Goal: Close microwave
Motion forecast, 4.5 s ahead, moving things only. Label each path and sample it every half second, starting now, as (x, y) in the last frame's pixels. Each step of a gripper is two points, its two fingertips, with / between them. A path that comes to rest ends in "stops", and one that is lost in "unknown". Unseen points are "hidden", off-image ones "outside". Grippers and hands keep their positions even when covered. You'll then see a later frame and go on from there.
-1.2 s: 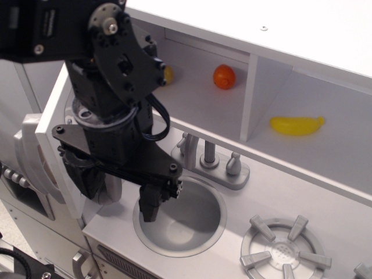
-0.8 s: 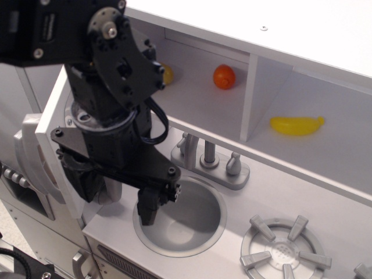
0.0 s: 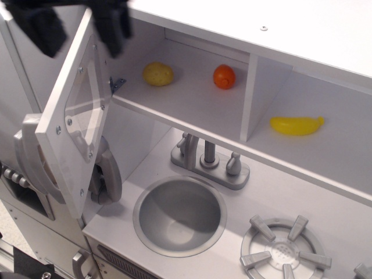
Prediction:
white microwave door: (73, 115) (73, 115) (73, 115) (100, 109) (145, 98) (145, 98) (145, 98) (153, 94) (164, 86) (171, 77)
black robot gripper: (52, 56)/(116, 56) (20, 74)/(76, 74) (37, 100)/(93, 102) (100, 94)/(161, 93) (184, 74)/(250, 69) (99, 141)/(159, 146) (80, 161)/(134, 168) (92, 138)/(142, 144) (115, 109)/(162, 113) (133, 96)/(179, 99)

